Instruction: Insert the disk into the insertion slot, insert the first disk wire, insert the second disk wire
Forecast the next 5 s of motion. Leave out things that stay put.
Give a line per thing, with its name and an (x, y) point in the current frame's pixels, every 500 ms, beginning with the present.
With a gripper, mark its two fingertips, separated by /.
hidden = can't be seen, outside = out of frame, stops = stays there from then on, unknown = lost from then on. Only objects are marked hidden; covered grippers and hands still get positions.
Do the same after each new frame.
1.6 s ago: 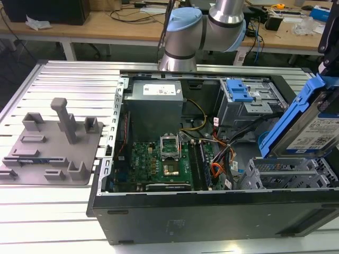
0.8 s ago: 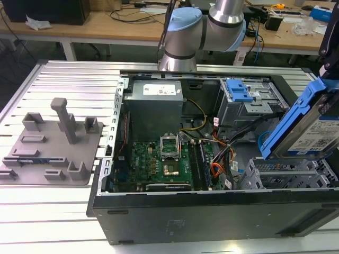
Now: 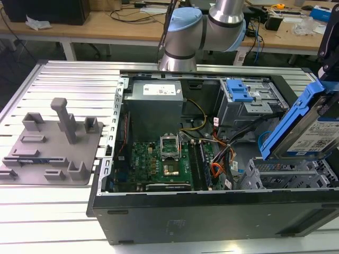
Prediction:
hard disk in blue caddy: (320, 125) (319, 126) (317, 128) (315, 129) (313, 131) (311, 133) (310, 135) (308, 137) (305, 140) (302, 144) (299, 147)
gripper: (315, 97)/(325, 112) (314, 97)/(324, 112) (311, 100)/(321, 115) (309, 103)/(318, 117) (307, 105)/(316, 119) (305, 107)/(314, 122) (305, 109)/(314, 123) (303, 112)/(311, 126) (300, 115)/(309, 129) (297, 119)/(305, 134) (293, 125)/(301, 139)

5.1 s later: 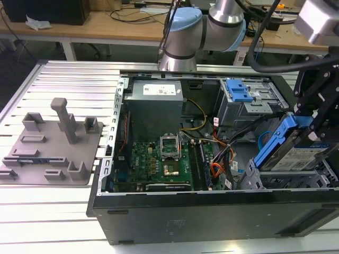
hard disk in blue caddy: (299, 148) (296, 152) (284, 167) (272, 181) stops
gripper: (292, 126)/(300, 141) (288, 131)/(295, 146) (285, 135)/(292, 149) (283, 132)/(294, 153) (283, 132)/(294, 154) (283, 132)/(294, 154) (283, 132)/(294, 154) (282, 131)/(293, 151) (290, 134)/(303, 153) (289, 133)/(301, 152) (285, 126)/(296, 142)

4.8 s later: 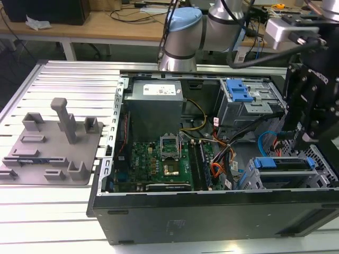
gripper: (287, 129)/(298, 146) (282, 121)/(293, 135) (287, 128)/(299, 141) (285, 129)/(297, 142) (287, 131)/(299, 143) (288, 128)/(300, 139) (291, 122)/(303, 132) (291, 122)/(302, 132) (288, 117)/(298, 126) (286, 117)/(296, 126) (285, 120)/(295, 130)

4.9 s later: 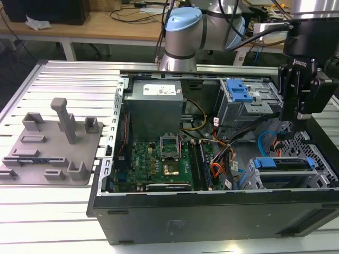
gripper: (285, 119)/(296, 129) (284, 125)/(294, 135) (284, 127)/(294, 137) (284, 128)/(294, 137) (283, 129)/(293, 138) (282, 127)/(291, 136) (281, 128)/(288, 134) stops

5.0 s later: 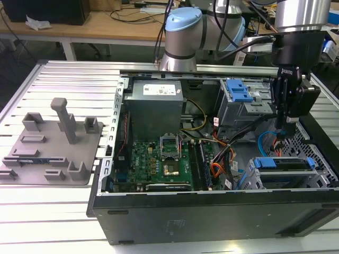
gripper: (281, 127)/(286, 132) (281, 128)/(287, 132) (283, 130)/(285, 131) (283, 130)/(285, 131) (285, 130)/(287, 132) (286, 133)/(288, 134) (289, 137)/(291, 138) (285, 134)/(287, 136) stops

